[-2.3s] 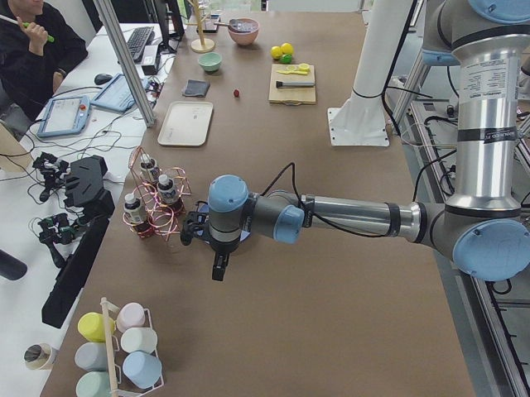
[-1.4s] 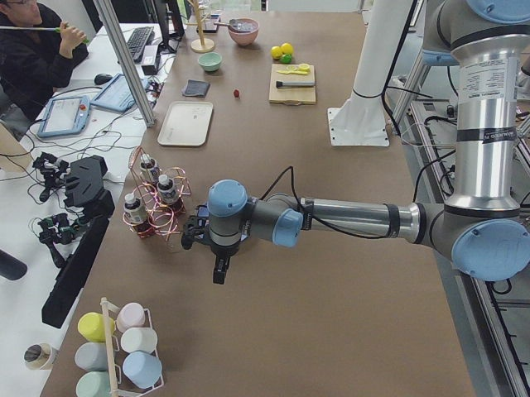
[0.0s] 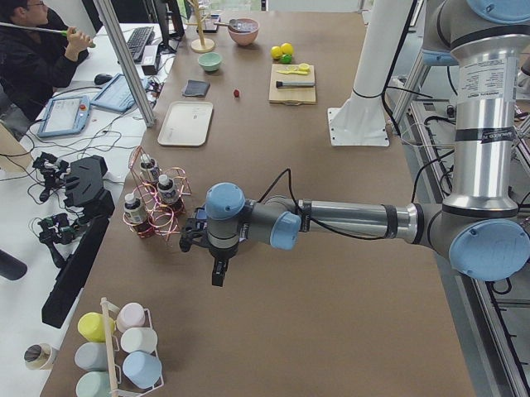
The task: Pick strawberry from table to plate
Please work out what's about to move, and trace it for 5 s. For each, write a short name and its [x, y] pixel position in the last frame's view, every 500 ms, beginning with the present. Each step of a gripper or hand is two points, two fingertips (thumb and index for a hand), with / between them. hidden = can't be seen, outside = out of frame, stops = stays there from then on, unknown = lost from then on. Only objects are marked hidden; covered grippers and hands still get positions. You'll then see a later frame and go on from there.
hand on the left: [73, 31]/[74, 27] [73, 32]/[75, 29] [74, 33]/[76, 31] [75, 34]/[77, 31] [76, 35]/[78, 31] [77, 36]/[79, 33] [78, 37]/[80, 34] [78, 36]/[81, 33] stops
robot's left gripper: [219, 282]/[226, 254] [209, 274]/[218, 247] [198, 264]/[209, 238] [195, 261]/[207, 235] [194, 251]/[207, 227] [195, 247]/[206, 223] [202, 250]/[211, 228] [203, 250]/[212, 229] [207, 251]/[215, 230] [210, 245]/[213, 237] [209, 230]/[209, 230]
robot's right gripper: [264, 8]/[266, 1] [264, 8]/[266, 1] [263, 7]/[265, 1] [258, 5]/outside [252, 9]/[252, 3] [248, 16]/[247, 9] [243, 27]/[243, 21] [243, 37]/[244, 31] [243, 41]/[244, 34] stops

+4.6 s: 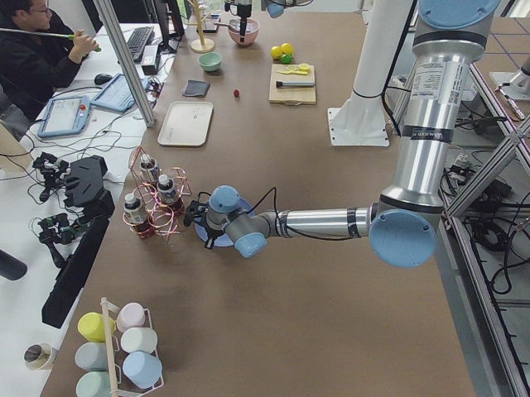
blue plate: [224, 221] [224, 221] [224, 221] [224, 221] [224, 221] [225, 220] [226, 219] [223, 199] [219, 173] [230, 151] [243, 130]
hand on the left: [80, 34]/[84, 31] [81, 34]/[84, 31] [82, 35]/[85, 31] [82, 35]/[86, 31] [83, 35]/[87, 31] [83, 35]/[87, 32] [84, 35]/[88, 33] [87, 39]/[93, 39] [91, 43]/[99, 48] stops
hand on the right: [92, 41]/[99, 46] [92, 41]/[99, 46] [93, 41]/[99, 46] [93, 42]/[100, 46] [93, 42]/[100, 46] [94, 43]/[100, 47] [94, 44]/[100, 49] [94, 47]/[101, 53] [94, 52]/[101, 57] stops
robot's left gripper: [210, 243]/[212, 238] [207, 225]/[207, 225] [200, 234]/[200, 232] [200, 253]/[209, 232] [206, 255]/[214, 235] [210, 255]/[217, 239] [215, 246]/[215, 245] [215, 235]/[216, 235] [210, 206]/[210, 205] [222, 177]/[222, 176] [244, 150]/[244, 149]
robot's right gripper: [242, 43]/[243, 37] [242, 44]/[243, 38] [243, 46]/[244, 40] [243, 48]/[244, 41] [243, 48]/[244, 41] [243, 48]/[244, 41] [243, 48]/[244, 41] [243, 48]/[244, 41] [242, 47]/[243, 41] [240, 50]/[241, 44] [239, 61]/[241, 54]

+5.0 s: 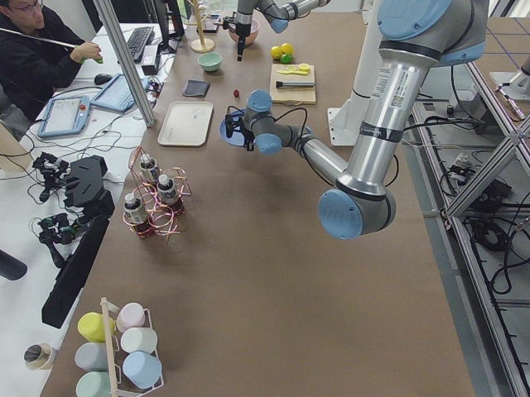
blue plate: [243, 129] [258, 122] [271, 116] [270, 121] stops
robot's left gripper: [245, 148]/[245, 147] [265, 134]/[264, 133] [274, 134]/[274, 133] [273, 139]/[273, 138] [274, 141]/[272, 128] [268, 141]/[266, 124] [261, 153]/[261, 135] [258, 157]/[259, 140] [257, 158]/[258, 140] [252, 158]/[253, 140] [235, 171]/[237, 154]
robot's right gripper: [239, 62]/[241, 54] [237, 75]/[239, 67] [235, 81]/[236, 73] [236, 84]/[238, 75] [236, 86]/[238, 78] [236, 90]/[238, 82] [237, 94]/[238, 87] [234, 97]/[235, 91] [234, 96]/[234, 92] [228, 88]/[229, 85] [232, 92]/[232, 88]

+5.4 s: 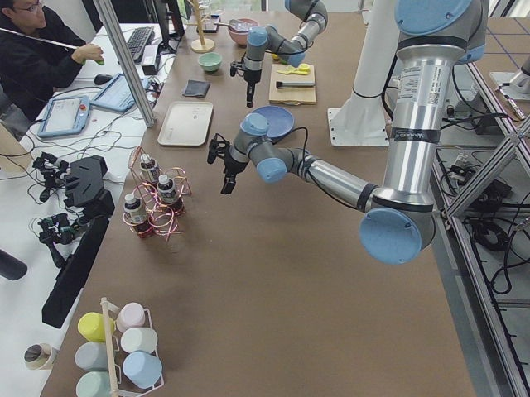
red strawberry: [250, 103] [260, 111] [271, 119] stops
robot's left gripper: [223, 192]/[226, 173] [218, 214]/[222, 194] [217, 218]/[221, 198] [216, 219]/[220, 199] [216, 220]/[220, 200] [214, 239]/[219, 218] [214, 272]/[221, 246] [222, 290]/[230, 261] [223, 288]/[231, 259] [220, 284]/[229, 256] [219, 283]/[228, 255]
robot's right gripper: [247, 106]/[247, 103] [268, 120]/[269, 116] [272, 124]/[271, 120] [268, 121]/[268, 113] [257, 87]/[260, 77] [245, 43]/[247, 32] [252, 19]/[251, 8] [257, 15]/[257, 7] [258, 12]/[259, 5] stops

